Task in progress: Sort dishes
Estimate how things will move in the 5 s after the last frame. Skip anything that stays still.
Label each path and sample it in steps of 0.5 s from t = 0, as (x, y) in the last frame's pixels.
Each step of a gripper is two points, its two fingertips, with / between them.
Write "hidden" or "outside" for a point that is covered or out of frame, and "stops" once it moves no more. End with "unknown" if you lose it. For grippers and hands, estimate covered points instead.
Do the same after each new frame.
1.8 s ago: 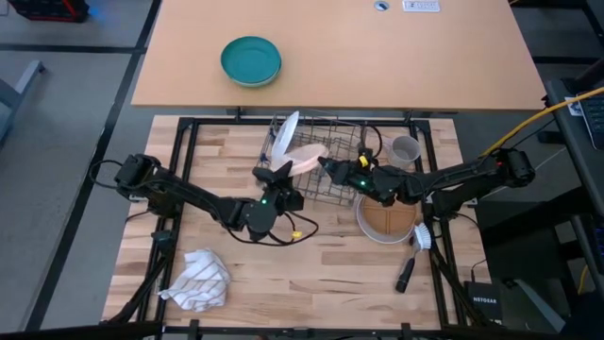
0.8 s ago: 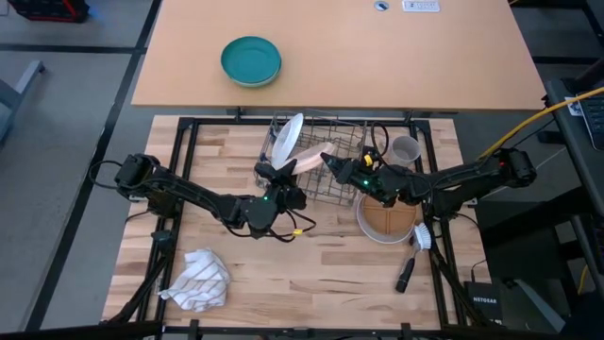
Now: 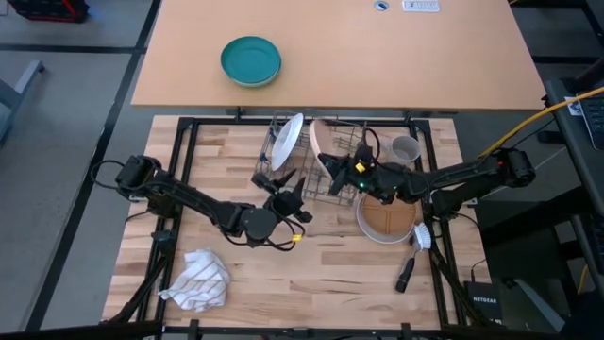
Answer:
pink plate: (323, 147) (327, 147) (329, 141) (314, 144) (310, 144) (314, 143) (311, 150) (312, 154) (313, 152) stops
robot's left gripper: (296, 171)/(303, 177) (295, 172)/(303, 179) (278, 167)/(287, 173) (273, 164)/(282, 171) (273, 172)/(280, 176) (271, 176)/(276, 180) stops
robot's right gripper: (319, 154)/(320, 154) (320, 156)/(320, 156) (322, 147)/(322, 147) (310, 146)/(311, 145) (308, 143)/(309, 143) (314, 139)/(314, 139) (309, 145)/(309, 145) (312, 146)/(312, 146) (312, 148)/(313, 148) (311, 152)/(312, 152) (309, 154)/(311, 154)

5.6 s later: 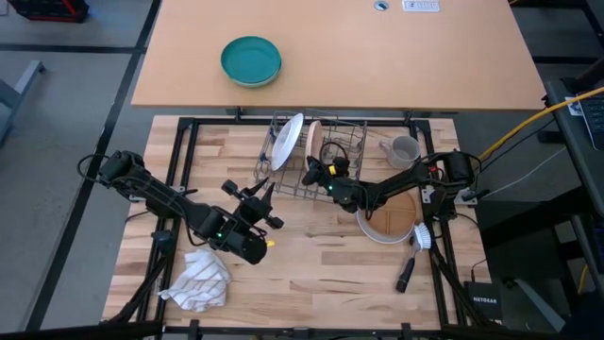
robot's left gripper: (269, 177)/(274, 181) (269, 177)/(274, 181) (269, 177)/(274, 181) (269, 177)/(273, 181) (270, 179)/(275, 183) (282, 170)/(285, 174) (284, 161)/(288, 165) (296, 188)/(298, 193) (327, 218)/(327, 223) (329, 223)/(329, 228) (329, 223)/(329, 228)
robot's right gripper: (309, 157)/(311, 157) (307, 157)/(313, 157) (311, 158)/(318, 157) (308, 174)/(316, 166) (339, 195)/(348, 185) (348, 176)/(356, 166) (316, 172)/(322, 163) (311, 169)/(315, 158) (332, 206)/(333, 194) (364, 227)/(368, 218) (372, 237)/(376, 228)

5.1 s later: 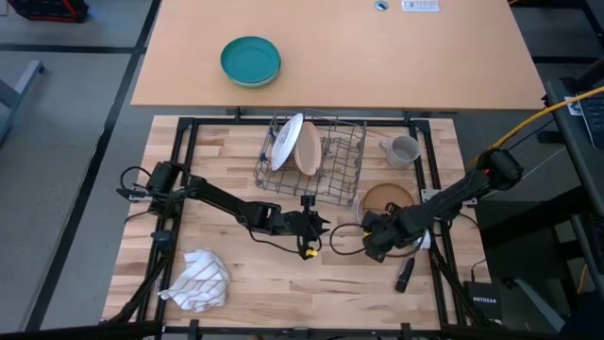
brown divided plate: (389, 209) (388, 204) (385, 205) (385, 205) (384, 206) (384, 206) (385, 204) (387, 200) (389, 197) stops
white plate: (385, 214) (384, 212) (382, 207) (382, 207) (381, 207) (381, 207) (382, 205) (384, 203) stops
robot's right gripper: (373, 238)/(377, 229) (378, 234)/(382, 225) (379, 234)/(383, 225) (380, 230)/(384, 220) (378, 232)/(381, 222) (377, 231)/(381, 221) (378, 230)/(381, 221) (379, 228)/(382, 219) (380, 223)/(381, 220) stops

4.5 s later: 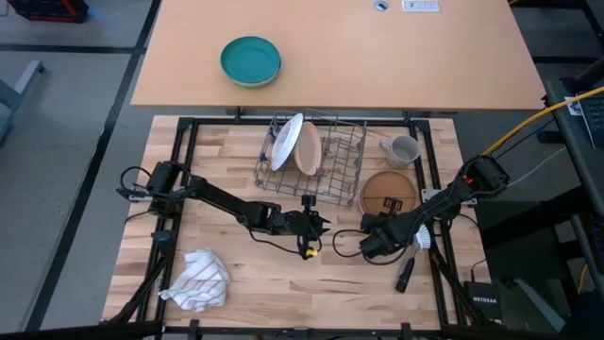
brown divided plate: (389, 196) (390, 195) (388, 193) (390, 195) (355, 171) (321, 147) (305, 123) (299, 137) (307, 138) (315, 140) (321, 141)
robot's left gripper: (330, 222)/(329, 228) (330, 222)/(329, 228) (332, 222)/(332, 227) (329, 221)/(329, 227) (312, 208)/(313, 214) (275, 194)/(276, 200) (264, 198)/(266, 203) stops
robot's right gripper: (380, 223)/(381, 221) (380, 221)/(380, 220) (377, 220)/(377, 220) (380, 228)/(380, 228) (359, 212)/(359, 212) (311, 181)/(312, 181) (298, 141)/(298, 141) (292, 161)/(292, 161) (292, 164)/(292, 163) (311, 164)/(311, 164) (312, 159)/(312, 159)

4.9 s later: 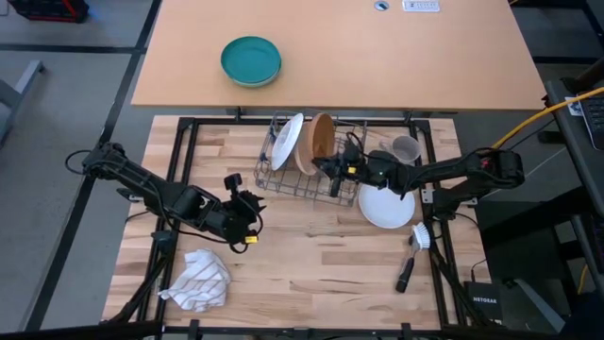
brown divided plate: (322, 141) (319, 142) (316, 144) (315, 145) (317, 144) (319, 144) (319, 154) (318, 166) stops
robot's left gripper: (264, 198)/(266, 204) (264, 198)/(266, 204) (264, 198)/(266, 204) (264, 199)/(266, 204) (264, 199)/(266, 204) (264, 199)/(266, 204) (264, 199)/(266, 204) (265, 199)/(266, 204) (283, 178)/(285, 184) (293, 159)/(299, 169) (292, 158)/(300, 167)
robot's right gripper: (313, 160)/(313, 159) (307, 157)/(307, 156) (307, 157)/(307, 157) (307, 157)/(307, 157) (317, 154)/(317, 154) (324, 153)/(324, 152) (319, 152)/(319, 152) (318, 154)/(318, 154) (321, 166)/(321, 165) (322, 174)/(322, 174) (323, 179)/(323, 179)

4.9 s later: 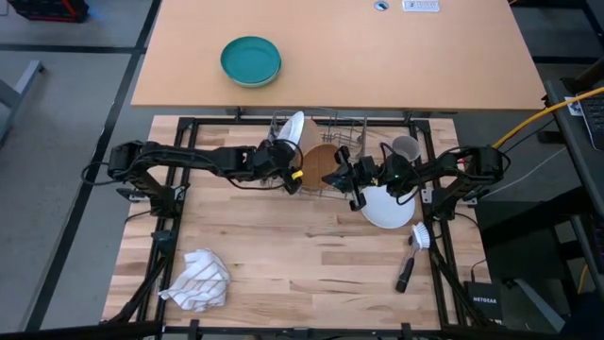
pink plate: (311, 145) (311, 145) (311, 145) (311, 146) (311, 149) (311, 149) (311, 150) (310, 150) (307, 151) (302, 154) (295, 156)
brown divided plate: (323, 166) (323, 166) (323, 167) (325, 168) (329, 171) (324, 161) (319, 155) (318, 153) (318, 150) (314, 148) (305, 159)
white plate: (289, 141) (289, 140) (289, 139) (289, 140) (289, 141) (289, 142) (289, 142) (288, 142) (284, 142) (278, 141) (273, 141)
wire dish rack: (314, 154) (314, 153) (314, 153) (315, 155) (315, 159) (315, 160) (315, 160) (314, 160) (310, 161) (306, 166) (302, 169)
robot's left gripper: (292, 158)/(300, 167) (295, 158)/(302, 167) (300, 159)/(307, 168) (302, 161)/(304, 163) (309, 159)/(310, 160) (297, 148)/(299, 150) (294, 142)/(296, 143) (294, 141)/(295, 143) (294, 139)/(296, 140) (291, 137)/(292, 138) (280, 150)/(282, 151)
robot's right gripper: (323, 179)/(323, 178) (323, 180)/(323, 179) (323, 182)/(323, 181) (329, 182)/(328, 182) (338, 183)/(338, 182) (343, 175)/(343, 174) (356, 164)/(356, 164) (372, 163)/(372, 163) (359, 173)/(359, 172) (344, 188)/(344, 187) (324, 205)/(324, 205)

